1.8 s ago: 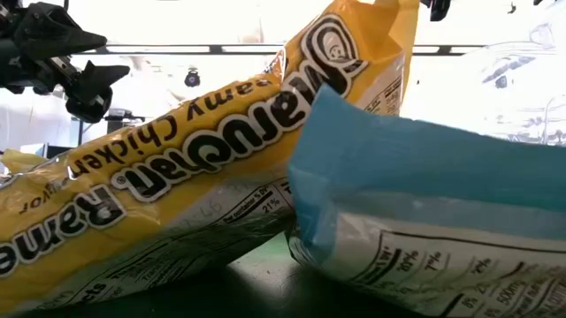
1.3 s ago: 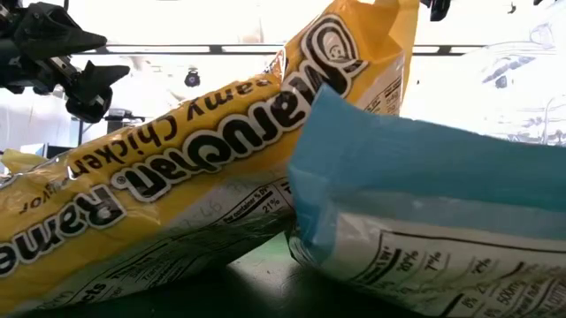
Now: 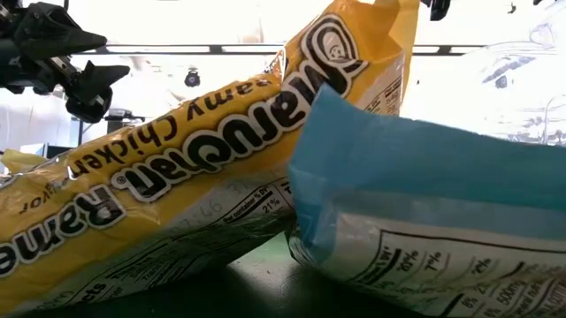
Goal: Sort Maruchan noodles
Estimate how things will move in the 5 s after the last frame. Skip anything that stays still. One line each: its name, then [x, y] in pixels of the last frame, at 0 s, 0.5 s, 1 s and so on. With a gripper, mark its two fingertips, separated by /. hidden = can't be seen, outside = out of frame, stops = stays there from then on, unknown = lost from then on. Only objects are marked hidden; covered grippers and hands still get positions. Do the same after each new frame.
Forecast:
robot's left gripper: [127, 71]/[106, 45] [127, 71]/[106, 45] [127, 71]/[106, 45] [127, 71]/[106, 45] [127, 71]/[106, 45] [127, 71]/[106, 45] [136, 78]/[121, 55] [145, 65]/[139, 41] [149, 83]/[146, 55] [157, 71]/[154, 42] [178, 46]/[174, 15]
robot's right gripper: outside/[387, 1] outside [350, 23]/[352, 32] [335, 14]/[335, 28] outside/[319, 7] [297, 2]/[298, 18] [276, 36]/[282, 52] [250, 68]/[259, 83] [282, 99]/[293, 110] [301, 108]/[309, 118] [306, 147]/[305, 151]

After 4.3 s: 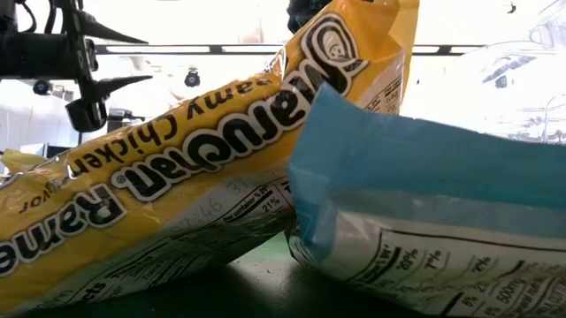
robot's left gripper: [154, 74]/[151, 45] [165, 65]/[161, 35] [194, 32]/[194, 0] [204, 1]/outside outside [203, 71]/[216, 44] [232, 121]/[251, 95] [238, 84]/[253, 57] [219, 114]/[237, 94] [229, 157]/[248, 141] [265, 185]/[284, 166]
robot's right gripper: [301, 108]/[311, 119] [301, 122]/[303, 128] [318, 171]/[316, 173] [333, 206]/[327, 205] [319, 214]/[316, 211] [308, 185]/[310, 185] [338, 197]/[335, 196] [361, 202]/[354, 199] [350, 192]/[338, 192] [351, 209]/[343, 209] [348, 214]/[341, 215]

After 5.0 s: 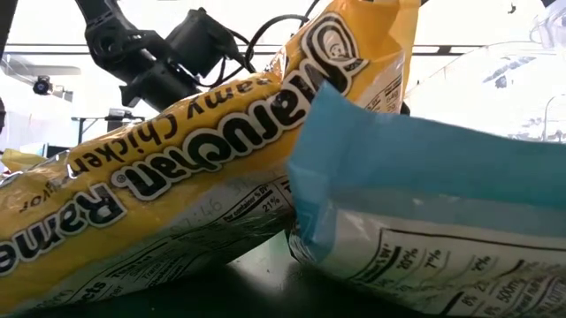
robot's left gripper: [265, 185]/[284, 166] [270, 179]/[288, 159] [284, 178]/[300, 155] [284, 183]/[301, 161] [282, 189]/[300, 168] [289, 191]/[302, 177] [296, 176]/[300, 172] [307, 143]/[311, 139] [319, 103]/[321, 99] [319, 89]/[321, 85] [310, 75]/[311, 72]
robot's right gripper: [348, 214]/[341, 215] [354, 223]/[346, 222] [345, 221]/[337, 221] [343, 222]/[336, 221] [341, 222]/[334, 221] [337, 217]/[331, 216] [344, 178]/[338, 181] [344, 109]/[344, 113] [361, 99]/[367, 104] [355, 102]/[364, 110] [348, 87]/[355, 100]

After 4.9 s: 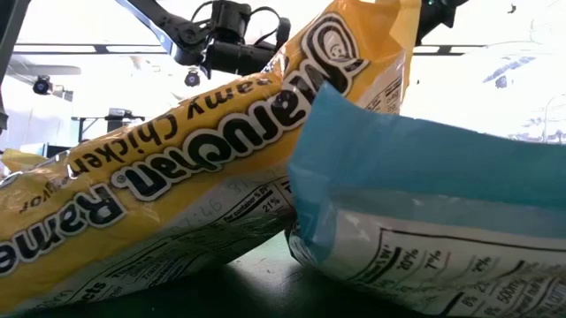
red noodle packet: hidden hidden hidden [308, 40] [309, 36] [310, 30] [311, 25] [312, 25] [313, 24] hidden hidden
robot's left gripper: [314, 76]/[315, 72] [306, 66]/[306, 62] [301, 39]/[301, 36] [301, 35]/[302, 31] [302, 33]/[302, 29] [304, 23]/[304, 20] [307, 19]/[307, 15] [309, 17]/[309, 13] [309, 17]/[309, 13] [309, 17]/[309, 12] [306, 23]/[306, 4]
robot's right gripper: [346, 87]/[354, 99] [340, 71]/[347, 86] [335, 46]/[339, 61] [336, 29]/[339, 45] [338, 31]/[340, 43] [339, 24]/[342, 46] [337, 27]/[341, 49] [332, 32]/[335, 52] [332, 32]/[333, 44] [333, 33]/[333, 38] [338, 39]/[339, 44]

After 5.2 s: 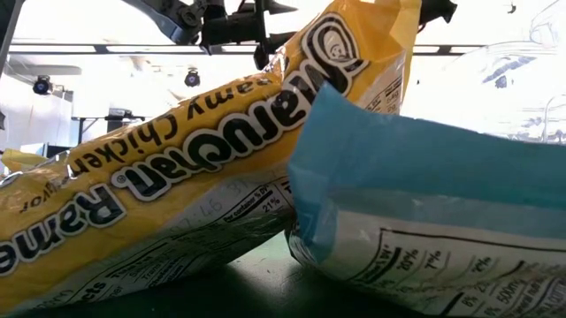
robot's left gripper: [300, 30]/[300, 9] [298, 36]/[298, 15] [300, 44]/[301, 24] [300, 45]/[301, 24] [300, 45]/[300, 24] [300, 46]/[301, 25] [300, 50]/[301, 29] [300, 52]/[302, 32] stops
robot's right gripper: [346, 54]/[348, 58] [389, 98]/[392, 101] [424, 112]/[428, 114] [434, 115]/[438, 117] [440, 125]/[444, 125] [451, 140]/[455, 140] [454, 160]/[458, 159] [461, 161]/[464, 160] [460, 162]/[464, 160] [458, 163]/[463, 159] [453, 152]/[458, 148]

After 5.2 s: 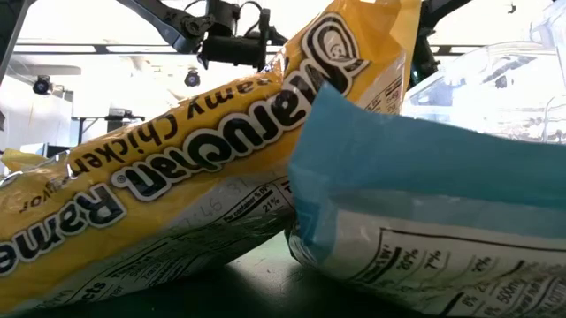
robot's left gripper: [298, 69]/[302, 49] [273, 122]/[284, 106] [255, 165]/[268, 149] [252, 172]/[267, 158] [244, 187]/[260, 173] [249, 184]/[265, 168] [239, 195]/[256, 179] [242, 210]/[260, 196] [244, 214]/[262, 200] [241, 216]/[258, 205] [241, 217]/[258, 205]
robot's right gripper: [440, 140]/[446, 137] [354, 103]/[359, 107] [316, 97]/[319, 101] [303, 133]/[307, 136] [307, 150]/[311, 153] [314, 153]/[318, 155] [312, 168]/[319, 171] [299, 162]/[309, 167] [302, 178]/[314, 184] [307, 180]/[320, 185] [305, 192]/[317, 196]

